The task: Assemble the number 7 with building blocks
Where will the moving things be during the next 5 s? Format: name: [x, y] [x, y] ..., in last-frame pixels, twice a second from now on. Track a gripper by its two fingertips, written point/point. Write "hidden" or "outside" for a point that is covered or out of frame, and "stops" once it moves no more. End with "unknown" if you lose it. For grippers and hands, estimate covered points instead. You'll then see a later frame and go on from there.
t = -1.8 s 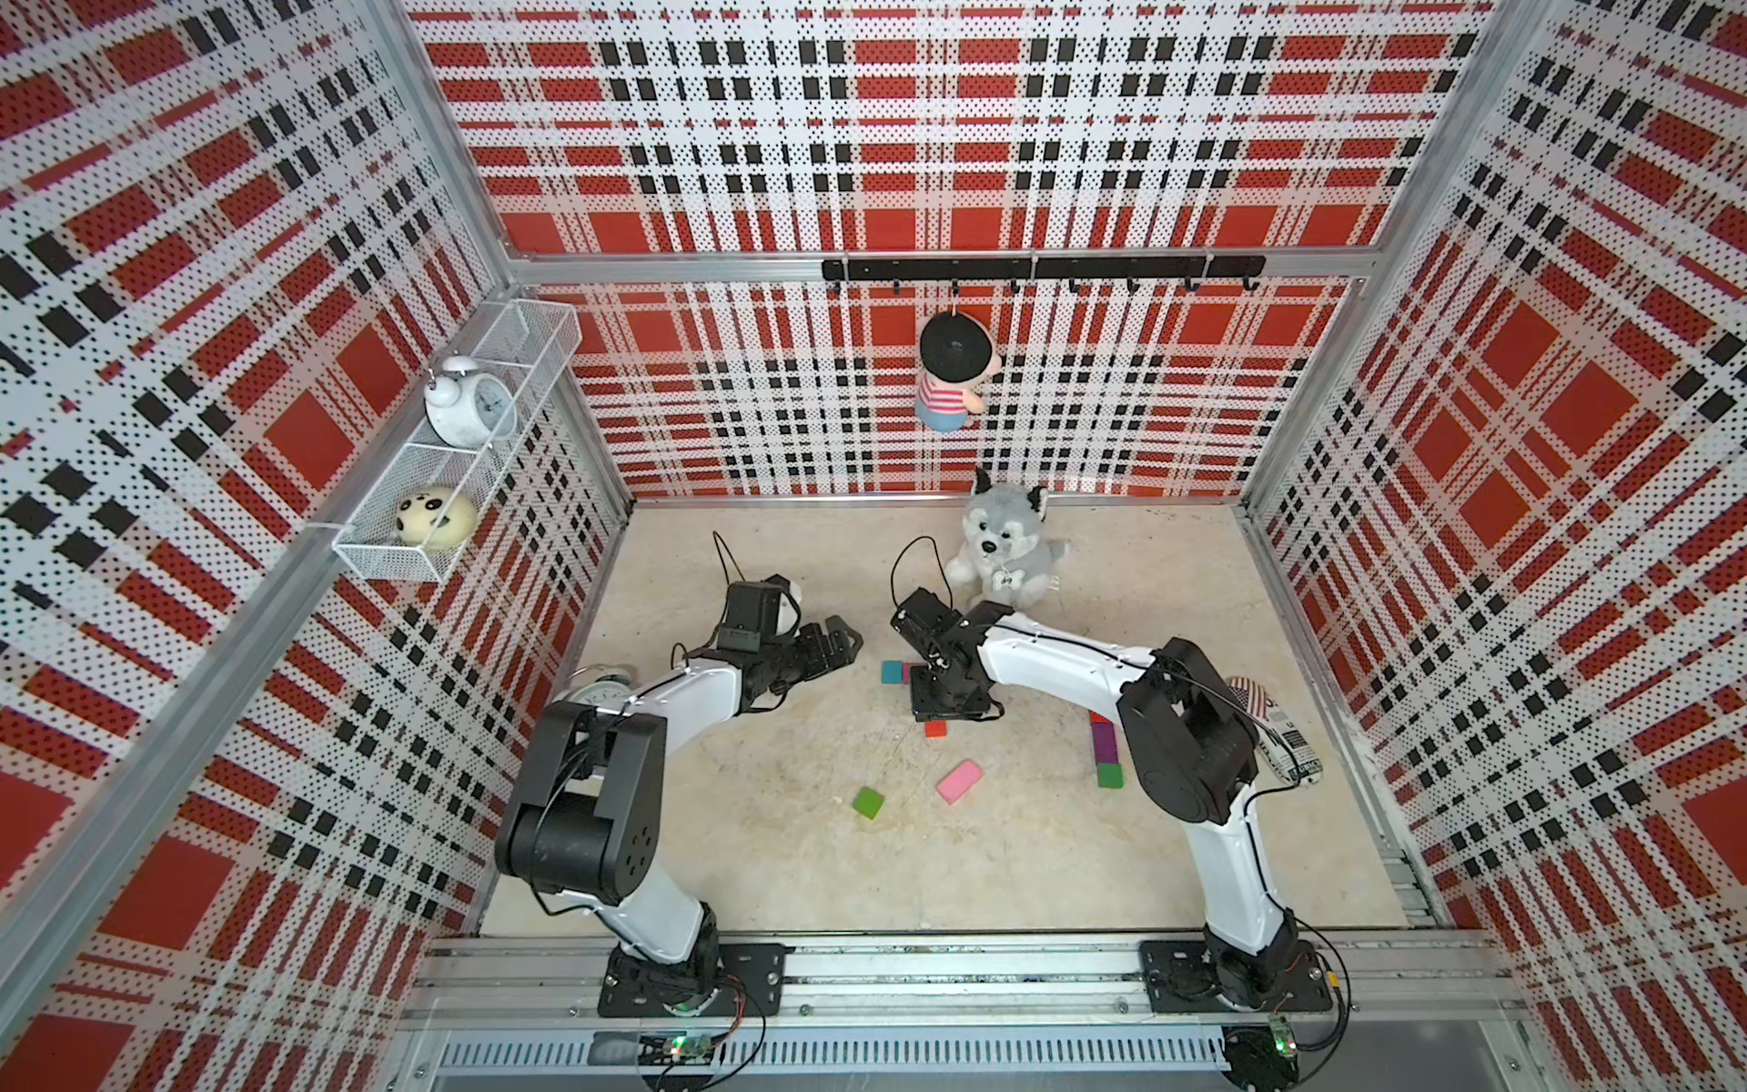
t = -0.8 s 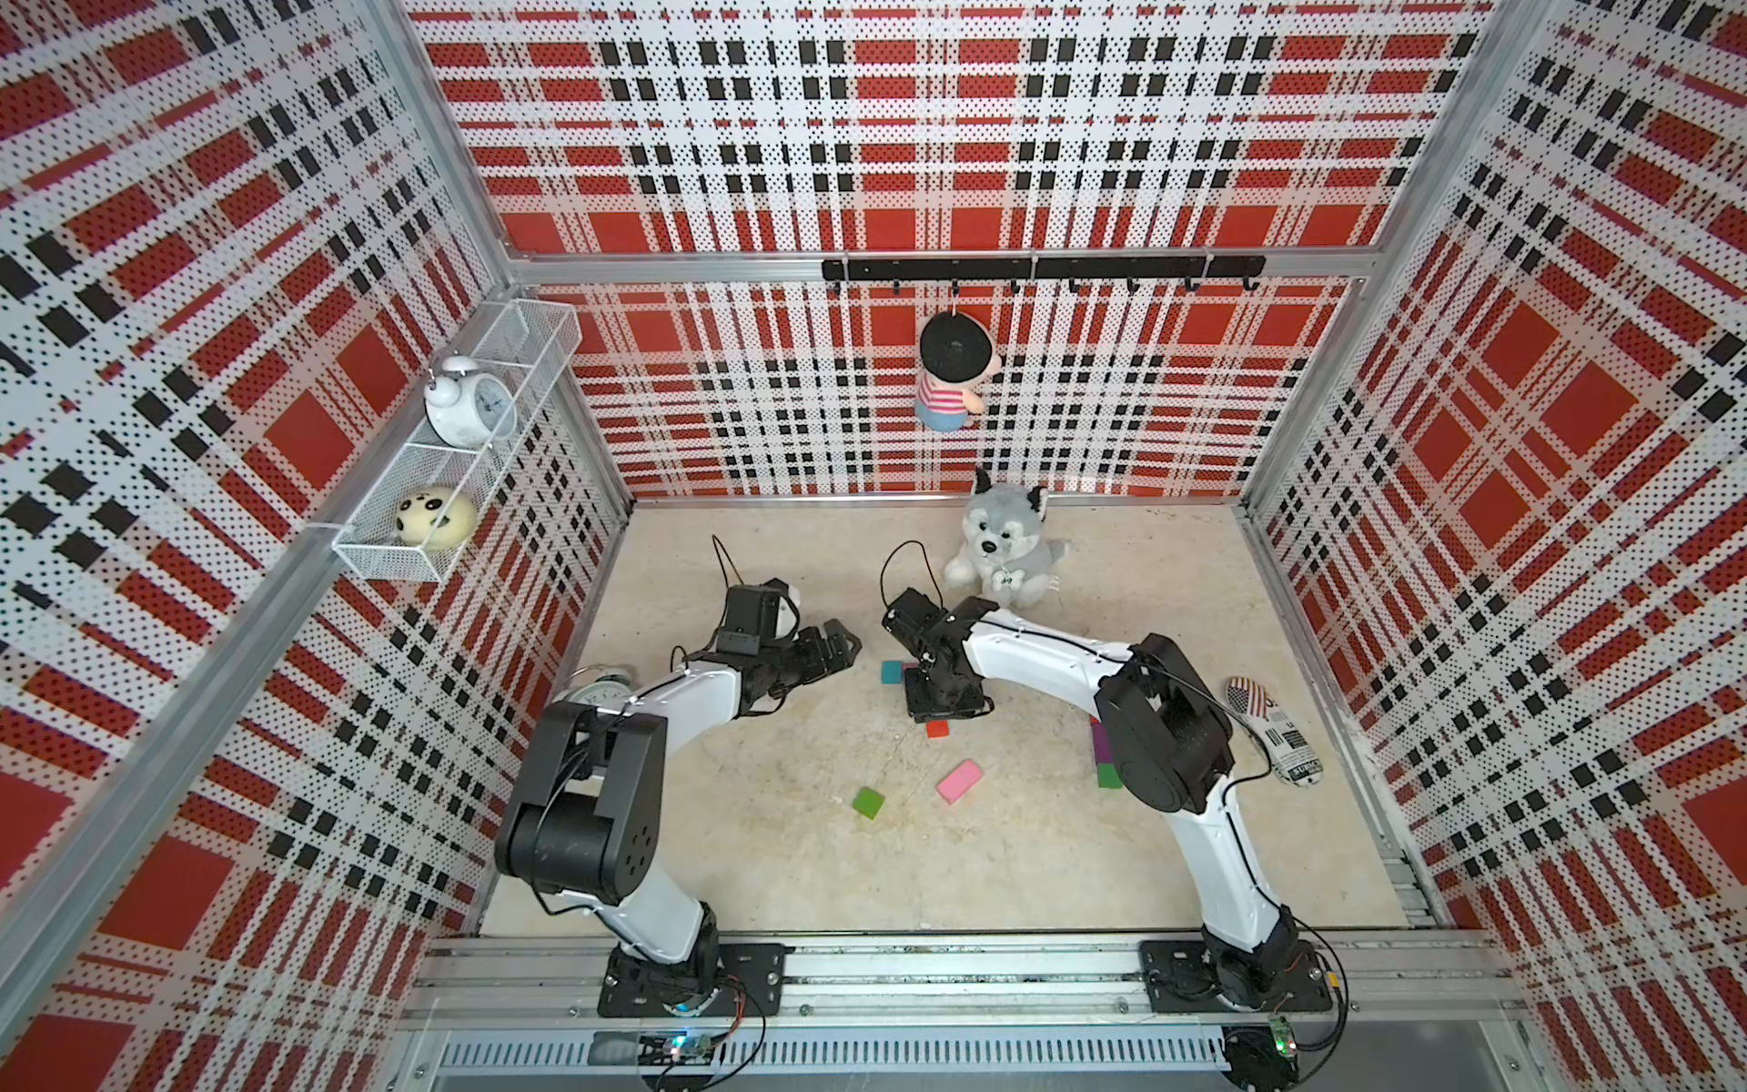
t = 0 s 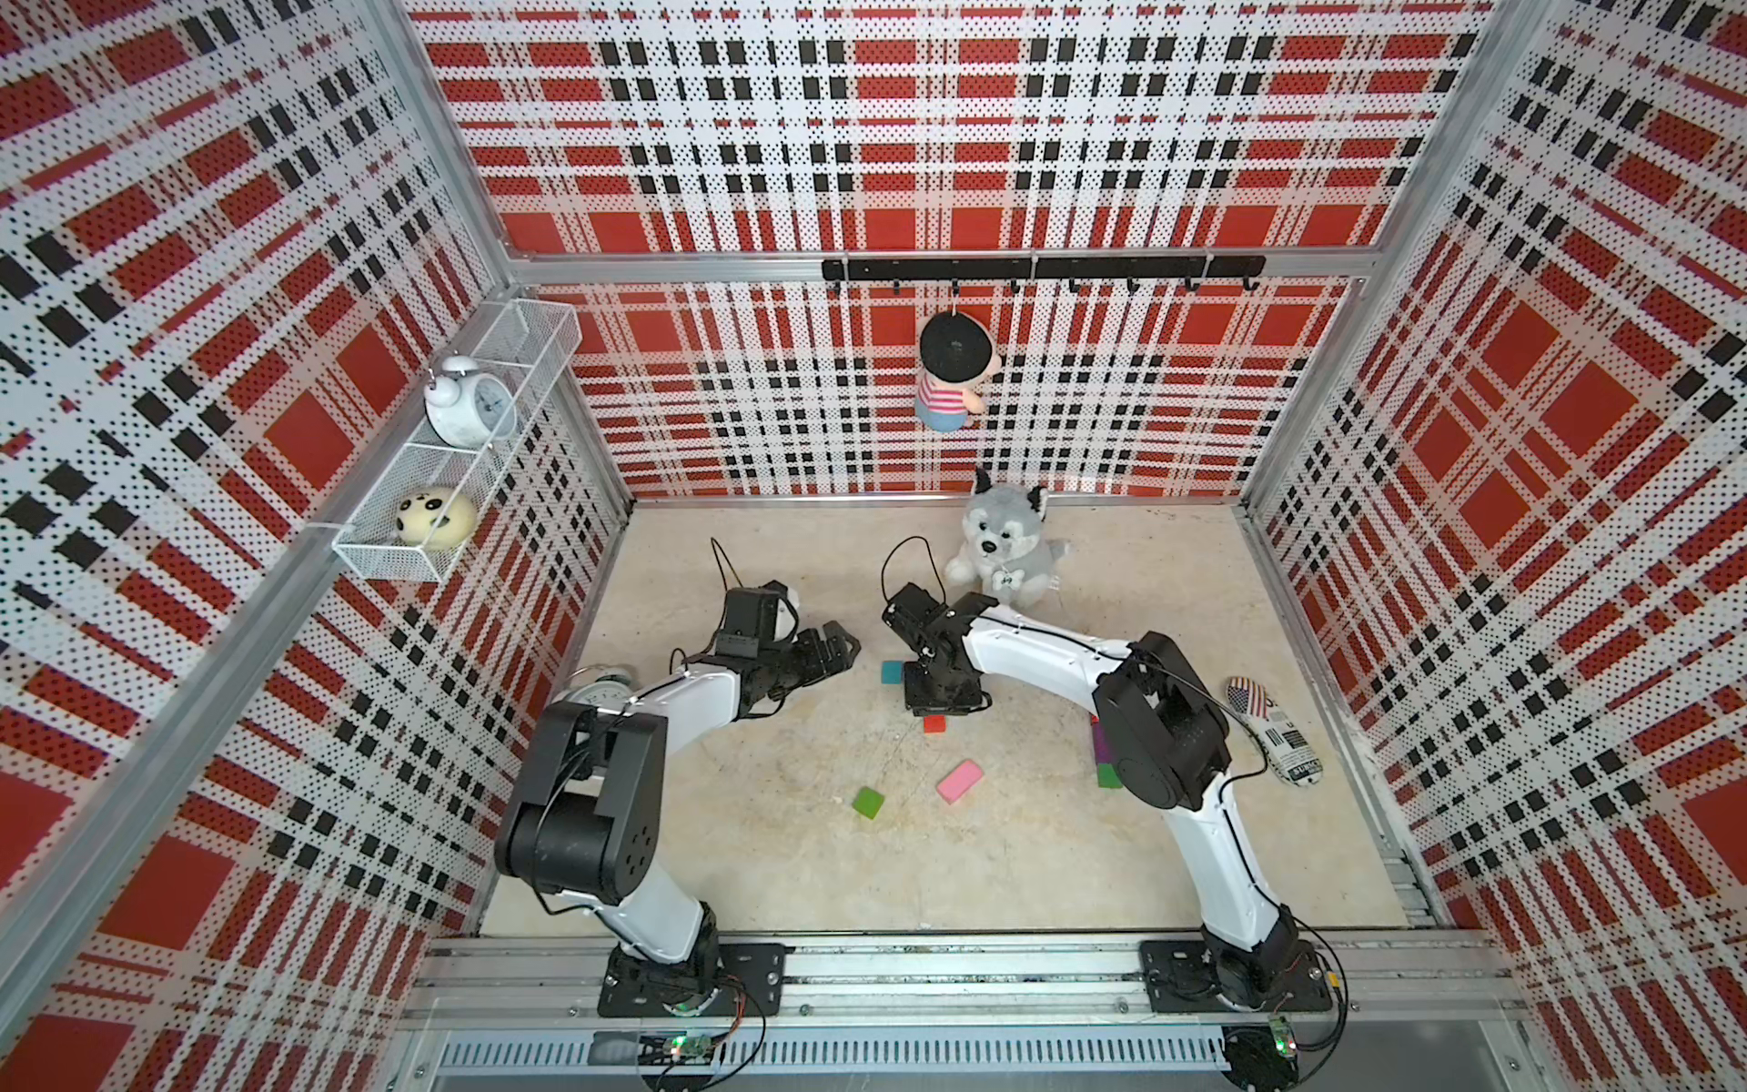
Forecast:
robot's left gripper: [809, 669]/[858, 646] [811, 668]/[859, 645] [813, 672]/[860, 649] [814, 673]/[861, 650] [814, 673]/[861, 650] [818, 678]/[865, 655] [834, 679]/[879, 655] [852, 670]/[896, 647] [844, 674]/[891, 654] stops
robot's right gripper: [924, 709]/[944, 709] [925, 705]/[946, 705] [927, 702]/[946, 703] [926, 699]/[946, 699] [922, 697]/[947, 698] [918, 694]/[950, 695] [922, 678]/[958, 678] [935, 687]/[973, 686] [962, 732]/[1002, 744] [933, 766]/[971, 790] [931, 786]/[968, 810]

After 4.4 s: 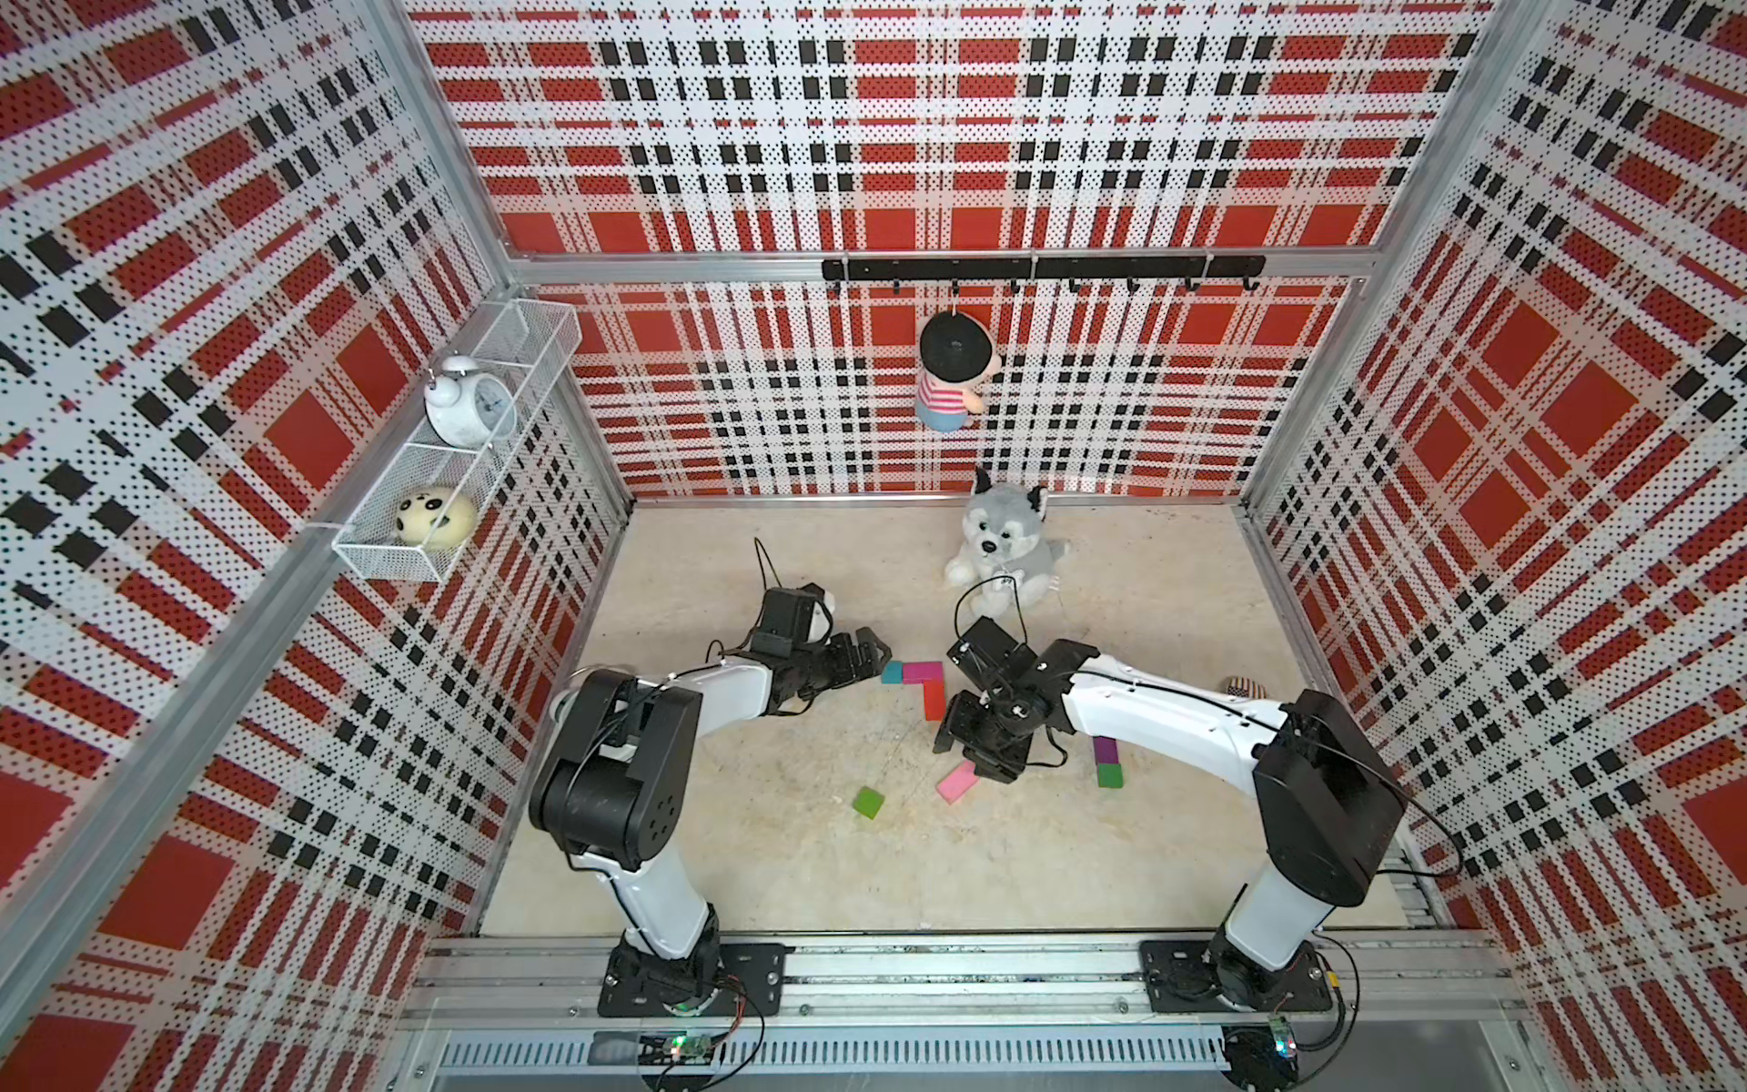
light pink rectangular block: [958, 781] [958, 781] [959, 781] [962, 780] [965, 778] [962, 769] [954, 754] [946, 743] stops
robot's right gripper: [935, 751]/[974, 773] [931, 781]/[968, 806] [938, 785]/[974, 808] [948, 778]/[981, 797] [950, 774]/[980, 791] [962, 772]/[982, 779] [936, 720]/[957, 722] [935, 740]/[955, 740] stops

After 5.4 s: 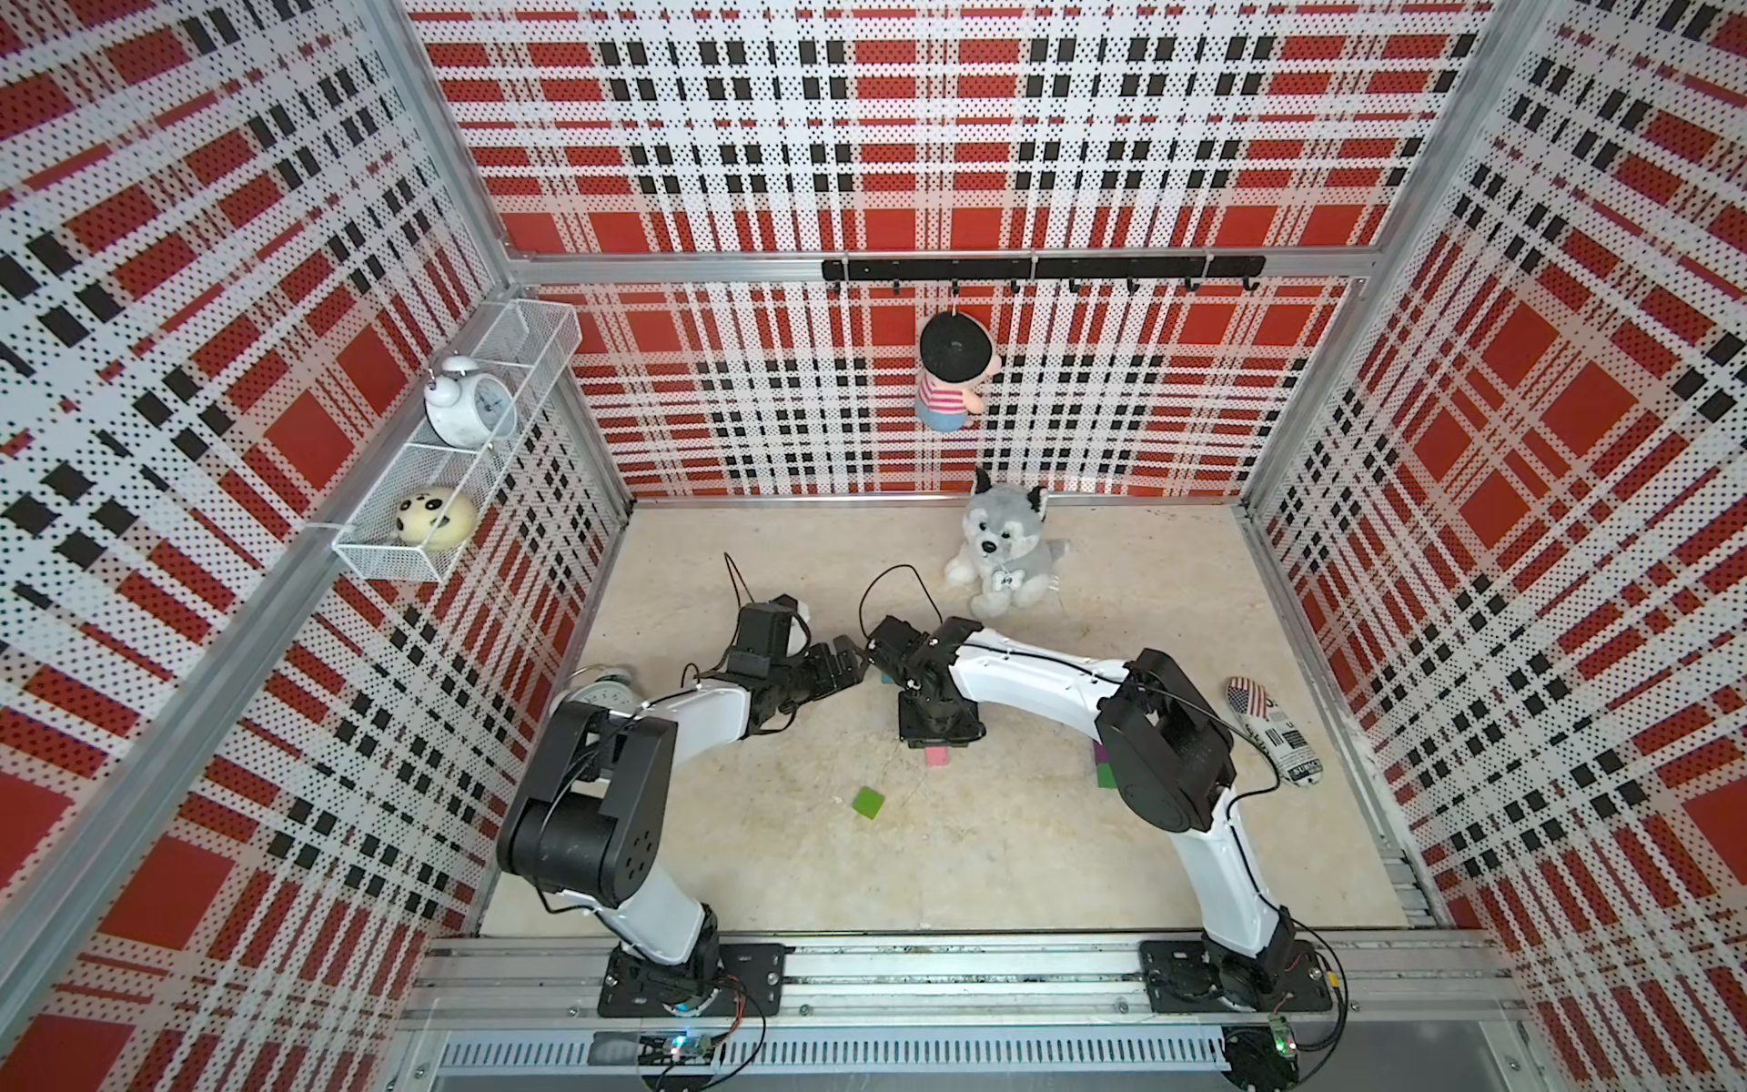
robot's left gripper: [821, 682]/[869, 660] [821, 682]/[869, 661] [821, 684]/[870, 662] [822, 684]/[870, 662] [822, 686]/[870, 664] [822, 686]/[870, 664] [790, 685]/[837, 657] [724, 700]/[769, 664] stops
robot's right gripper: [922, 742]/[946, 741] [926, 742]/[949, 742] [926, 740]/[950, 740] [927, 738]/[950, 738] [924, 736]/[951, 736] [920, 734]/[951, 733] [893, 727]/[932, 717] [845, 790]/[873, 757] [841, 816]/[864, 780] [854, 827]/[873, 795] [861, 825]/[877, 797]

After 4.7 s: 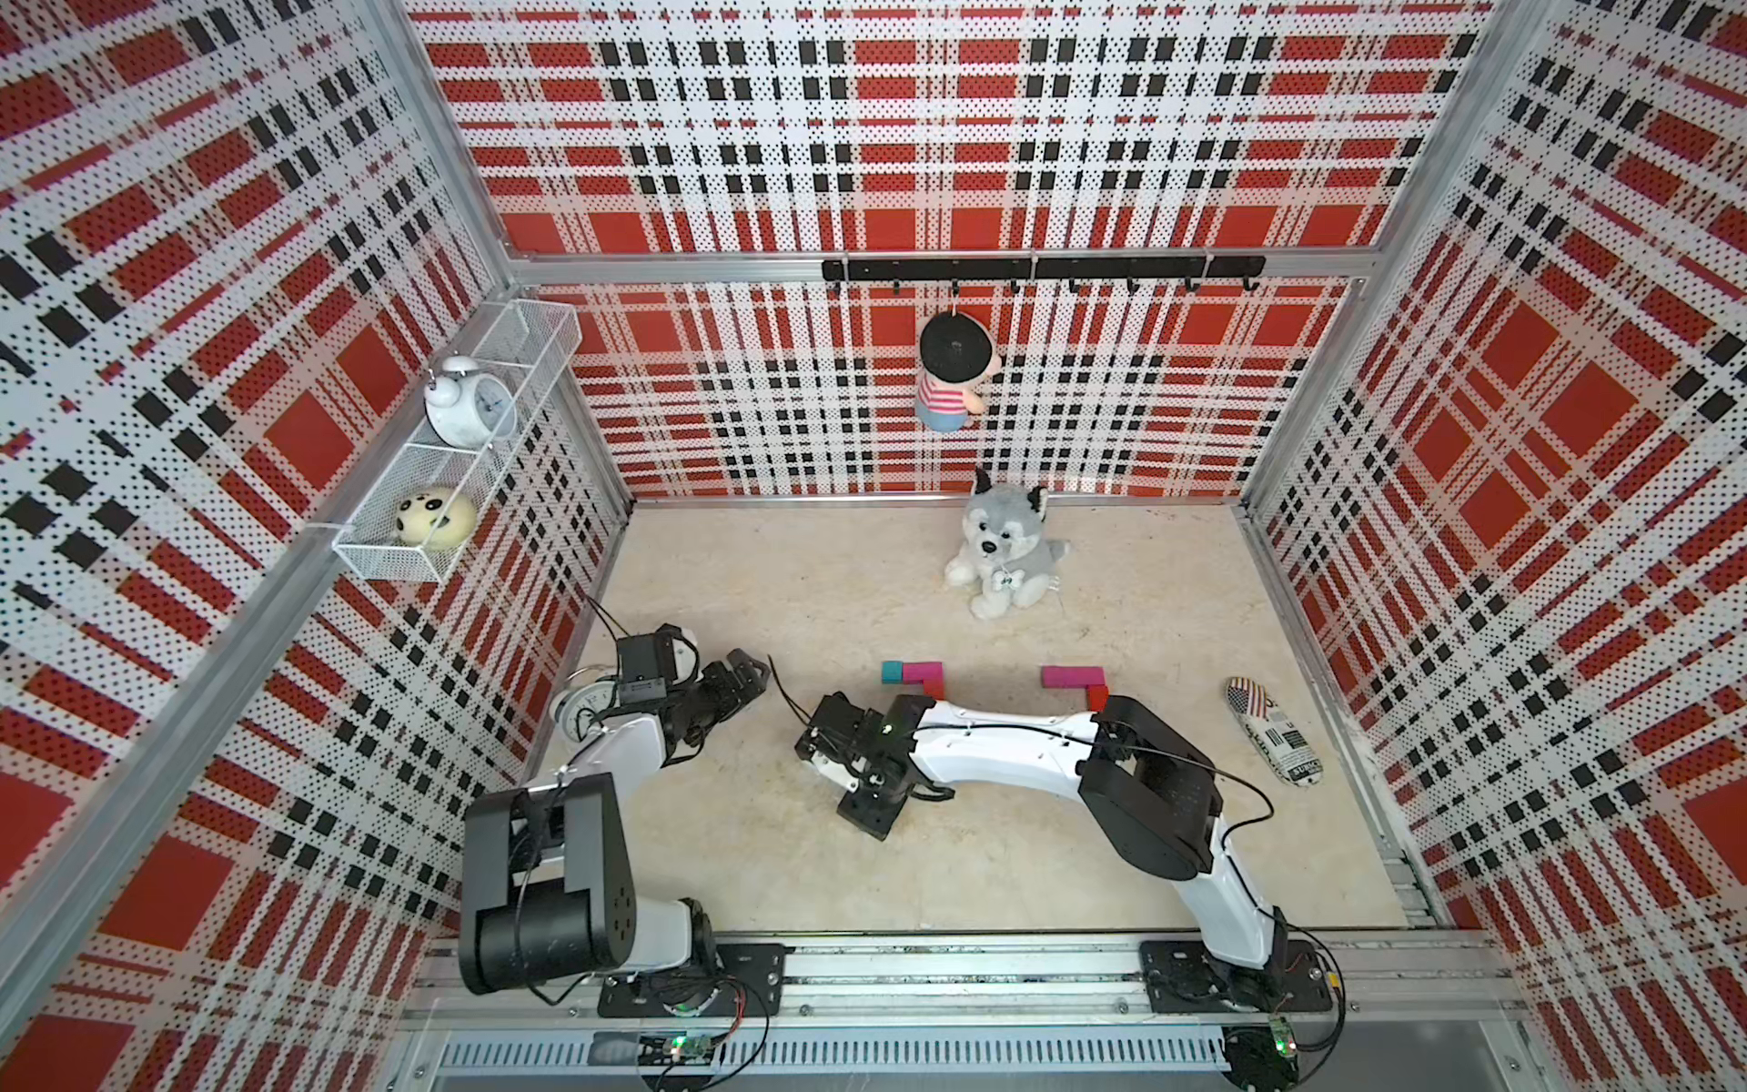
robot's left gripper: [722, 708]/[766, 671] [722, 709]/[766, 672] [722, 709]/[766, 672] [722, 710]/[766, 673] [722, 712]/[766, 675] [722, 710]/[766, 672] [757, 703]/[804, 673] stops
robot's right gripper: [860, 828]/[878, 797] [855, 820]/[869, 796] [856, 820]/[869, 796] [855, 823]/[871, 794] [862, 823]/[878, 797] [864, 814]/[876, 795] [897, 765]/[918, 758] [921, 793]/[943, 791] [931, 796]/[954, 795] stops

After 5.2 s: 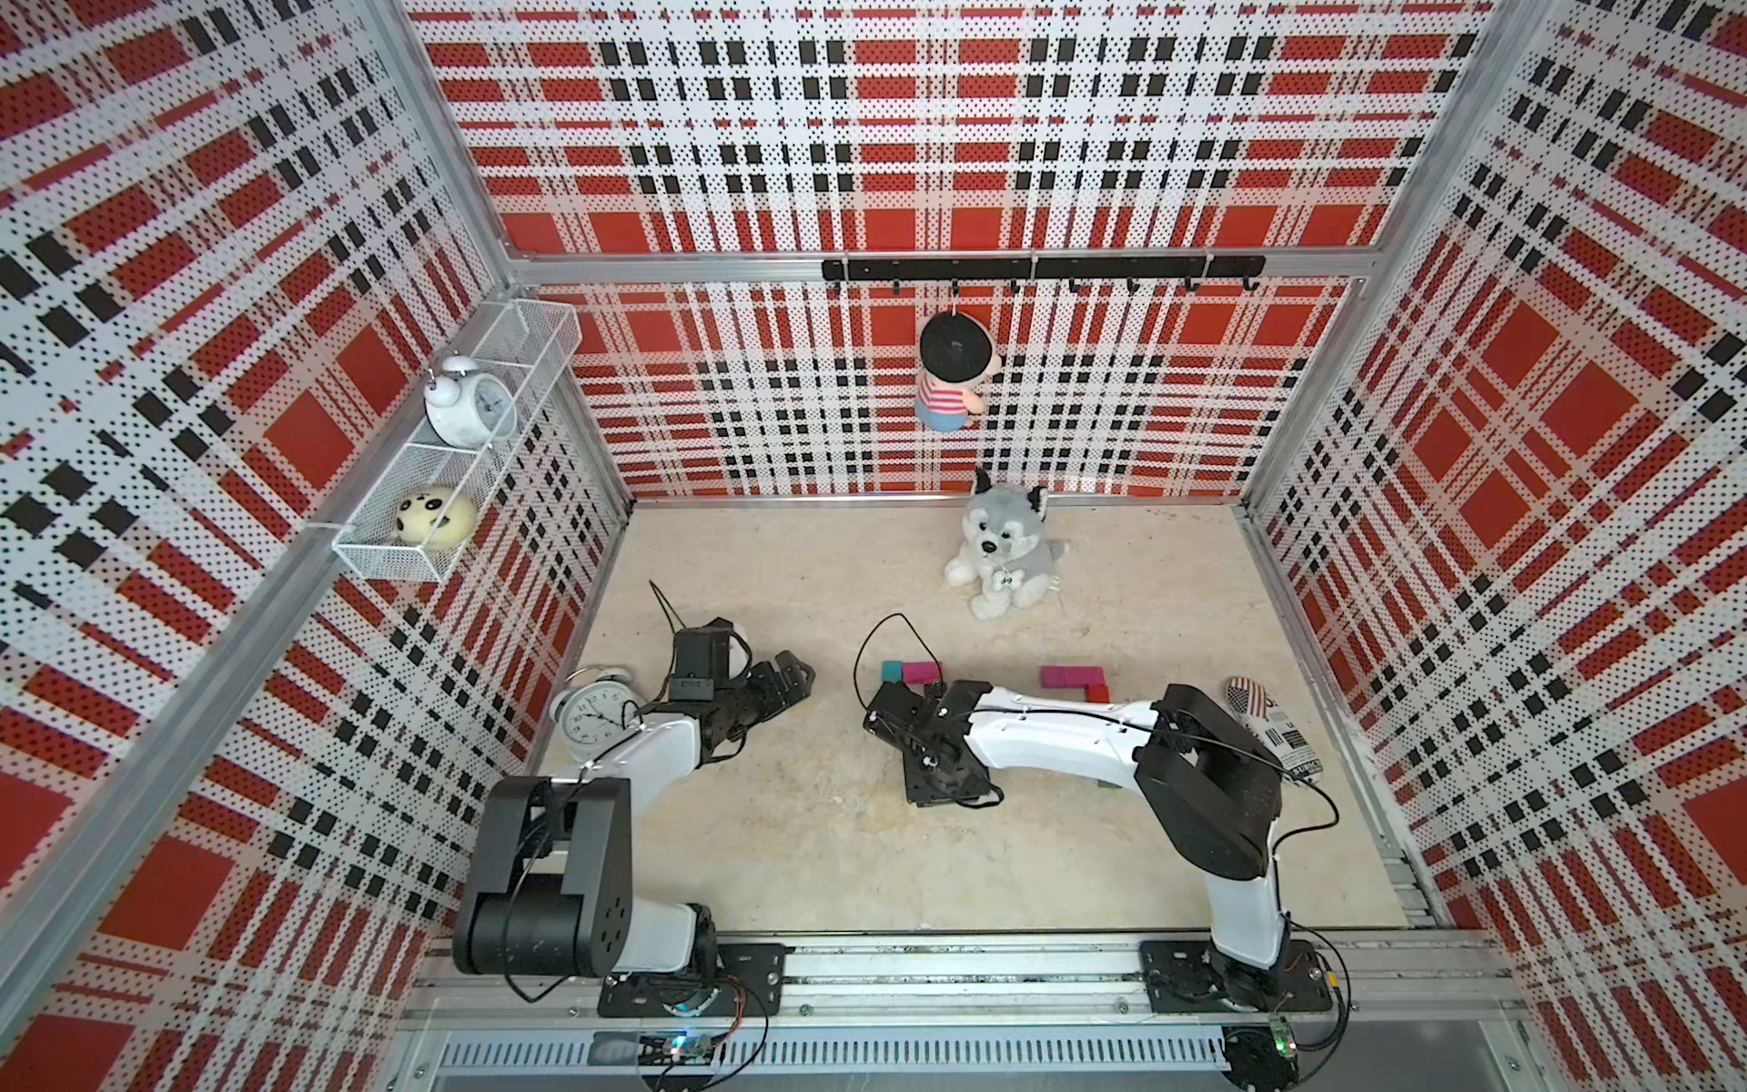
robot's left gripper: [765, 704]/[813, 674] [766, 708]/[814, 677] [766, 709]/[814, 678] [766, 709]/[814, 678] [766, 708]/[814, 678] [766, 708]/[814, 678] [766, 708]/[814, 678] [766, 709]/[814, 678] [796, 701]/[844, 673] [833, 682]/[878, 653] [858, 676]/[898, 649]
robot's right gripper: [930, 793]/[952, 791] [935, 783]/[957, 781] [933, 780]/[955, 779] [930, 777]/[953, 776] [931, 776]/[953, 776] [930, 772]/[953, 772] [929, 768]/[953, 768] [914, 764]/[959, 764] [910, 720]/[969, 724] [928, 670]/[980, 675] [925, 673]/[969, 679]

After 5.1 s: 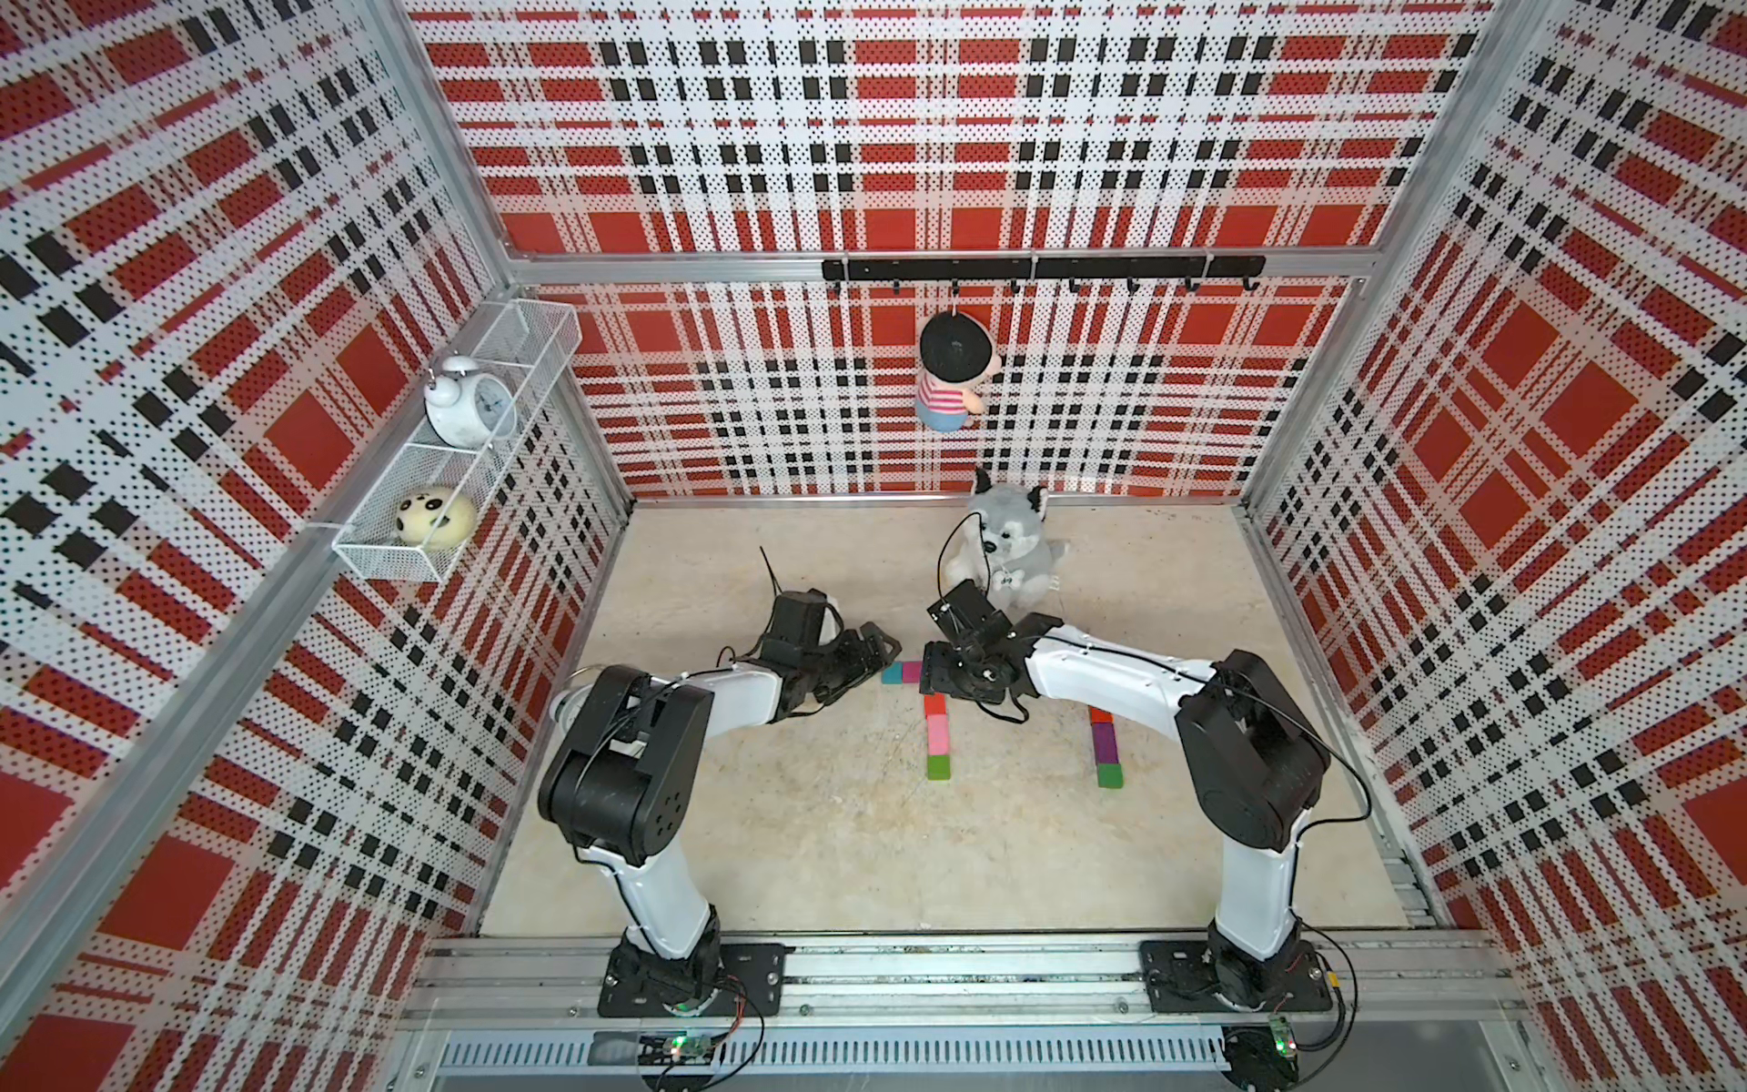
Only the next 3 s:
robot's left gripper: [861, 675]/[900, 648] [867, 673]/[909, 645] [812, 636]/[856, 608] [718, 632]/[770, 603] [676, 621]/[732, 590] [638, 617]/[702, 587] [640, 653]/[709, 624]
robot's right gripper: [924, 675]/[966, 682] [929, 683]/[971, 692] [1045, 625]/[1116, 621] [1151, 639]/[1221, 648] [1160, 633]/[1231, 645] stops

